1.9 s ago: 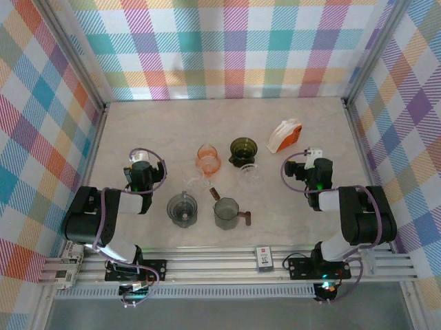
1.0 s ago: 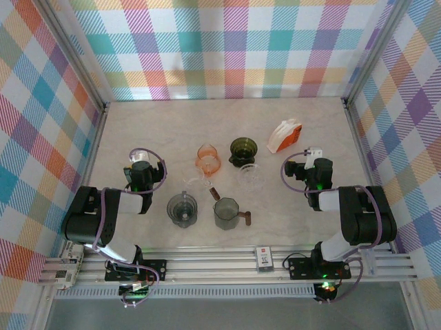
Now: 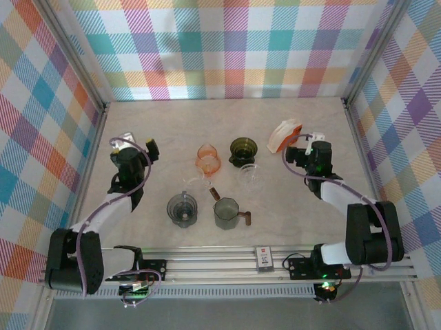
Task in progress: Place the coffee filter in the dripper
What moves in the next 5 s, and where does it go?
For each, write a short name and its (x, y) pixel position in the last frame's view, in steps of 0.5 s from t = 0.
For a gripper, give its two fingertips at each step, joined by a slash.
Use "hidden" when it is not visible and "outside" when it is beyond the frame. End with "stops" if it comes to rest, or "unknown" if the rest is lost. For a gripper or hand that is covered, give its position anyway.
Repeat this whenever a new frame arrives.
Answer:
grey glass dripper: (183, 209) (183, 209) (183, 209) (183, 209) (183, 209) (182, 209) (182, 210) (193, 204) (218, 202) (224, 203) (224, 203)
robot's left gripper: (123, 149)/(148, 141) (125, 151)/(140, 132) (149, 196)/(162, 186) (156, 212)/(165, 204) (158, 214)/(165, 208) (164, 218)/(171, 213) (171, 215)/(172, 215) (178, 205)/(179, 204) (210, 202)/(211, 202) stops
robot's right gripper: (292, 147)/(316, 149) (296, 141)/(316, 153) (245, 181)/(266, 180) (230, 204)/(248, 198) (221, 216)/(236, 208) (222, 207)/(239, 199) (238, 200)/(257, 195) (249, 194)/(270, 190) (255, 195)/(277, 192) stops

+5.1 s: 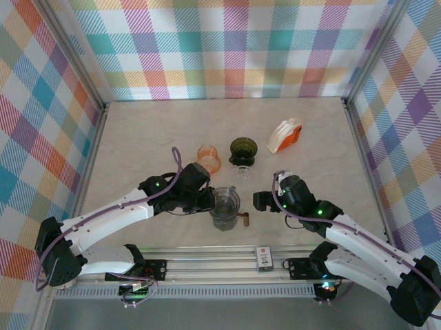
orange pack of coffee filters: (285, 136) (285, 136) (285, 136) (285, 136) (285, 136) (285, 136) (284, 136) (280, 137) (276, 138) stops
robot's left gripper: (211, 204)/(212, 203) (199, 200)/(217, 197) (178, 184)/(202, 179) (170, 182)/(196, 180) (174, 178)/(200, 177) stops
robot's right gripper: (256, 196)/(278, 194) (256, 197)/(278, 195) (263, 169)/(286, 171) (270, 137)/(291, 145) (276, 129)/(296, 140) (276, 127)/(295, 139) (275, 125)/(294, 137) (276, 131)/(293, 142) (274, 135)/(289, 138) (266, 141)/(281, 139) (266, 136)/(286, 134)

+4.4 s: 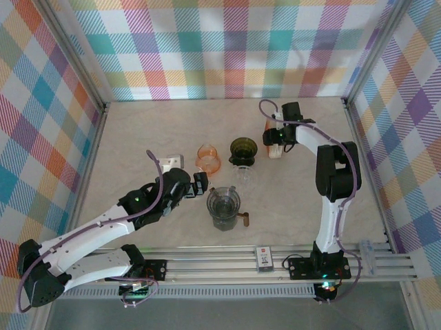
white paper coffee filter: hidden hidden hidden hidden hidden hidden hidden (266, 137) (247, 164) (232, 195) (226, 200)
robot's left gripper: (175, 177)/(201, 174) (176, 178)/(202, 175) (176, 177)/(202, 174) (175, 177)/(200, 173) (174, 176)/(199, 172) (173, 176)/(199, 172) (173, 176)/(199, 172) (173, 179)/(198, 176) (171, 183)/(197, 180) (169, 183)/(195, 180) (167, 182)/(193, 179)
robot's right gripper: (267, 140)/(280, 139) (265, 140)/(284, 138) (268, 129)/(278, 130) (263, 131)/(271, 132) (267, 133)/(271, 134) (267, 134)/(268, 134) (269, 134)/(270, 134) (267, 136)/(267, 135) (249, 173)/(250, 172) (236, 193)/(236, 193) (220, 198)/(220, 197)

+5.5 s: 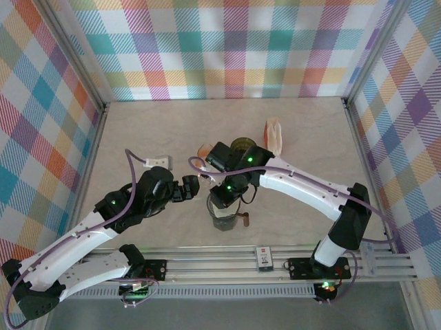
robot's left gripper: (168, 182)/(194, 179) (181, 183)/(202, 182) (202, 191)/(207, 191) (203, 193)/(209, 193) (203, 194)/(210, 194) (203, 195)/(210, 195) (204, 195)/(210, 195) (203, 195)/(210, 195) (195, 190)/(208, 189) (176, 187)/(187, 181) (177, 182)/(188, 177)
robot's right gripper: (217, 204)/(220, 201) (224, 194)/(235, 186) (235, 197)/(242, 193) (226, 201)/(243, 190) (223, 204)/(241, 194) (224, 208)/(241, 198) (224, 207)/(241, 197) (225, 199)/(243, 188) (230, 193)/(249, 183) (244, 193)/(265, 185) (254, 204)/(275, 198)

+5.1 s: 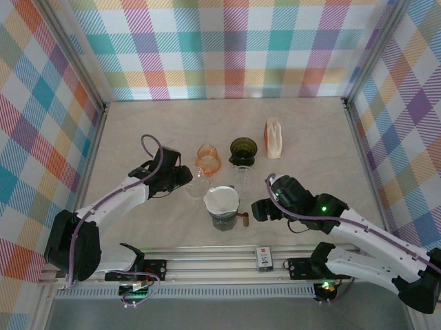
grey glass dripper: (224, 203) (224, 203) (224, 203) (224, 203) (223, 201) (214, 193) (200, 179) (185, 165) (173, 155) (170, 152) (170, 152)
grey carafe with wooden handle: (225, 215) (225, 215) (225, 215) (225, 215) (224, 214) (216, 206) (203, 193) (189, 180) (177, 171) stops
white paper coffee filter: (221, 200) (221, 200) (221, 200) (221, 200) (220, 198) (212, 189) (198, 175) (183, 161) (170, 151) (167, 148) (167, 148)
clear carafe with wooden handle: (197, 182) (197, 182) (195, 186) (183, 198) (175, 206) (171, 210) (170, 213) (169, 214) (169, 214) (169, 215) (181, 213)
robot's left gripper: (178, 180)/(187, 176) (181, 177)/(183, 176) (180, 181)/(180, 181) (164, 194)/(164, 194) (156, 199)/(157, 199) (153, 202)/(153, 202) (151, 206)/(152, 206) (150, 207)/(151, 207) (150, 207)/(151, 207) (150, 208)/(150, 208) (163, 208)/(163, 208)
robot's right gripper: (255, 207)/(276, 201) (254, 216)/(274, 208) (246, 228)/(263, 220) (241, 231)/(256, 222) (233, 225)/(245, 218) (222, 216)/(233, 211) (208, 204)/(217, 200) (192, 190)/(201, 186) (178, 180)/(188, 176) (181, 185)/(194, 180) (204, 183)/(218, 178)

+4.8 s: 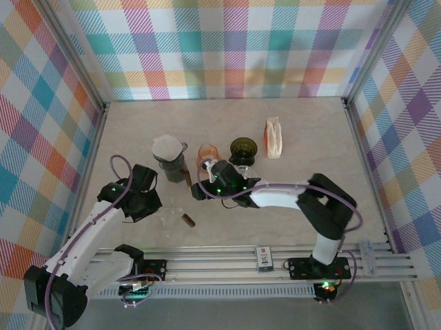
clear carafe with wooden handle: (170, 215) (199, 209) (218, 207) stops
clear glass dripper: (243, 179) (243, 179) (243, 179) (243, 179) (244, 179) (238, 177) (230, 180) (220, 190) (217, 193) stops
robot's left gripper: (152, 208)/(152, 208) (183, 201)/(183, 201) (206, 198)/(207, 198) (198, 193)/(217, 193) (180, 190)/(200, 188) (175, 192)/(195, 189) (170, 190)/(190, 186) (168, 191)/(188, 187) (168, 192)/(188, 188) stops
robot's right gripper: (193, 188)/(205, 183) (228, 187)/(243, 182) (256, 184)/(272, 183) (252, 179)/(265, 181) (255, 179)/(258, 180) (257, 174)/(258, 174) (228, 181)/(229, 181) (225, 187)/(227, 186) (220, 188)/(232, 183) (234, 166)/(250, 163) (261, 141)/(271, 141)

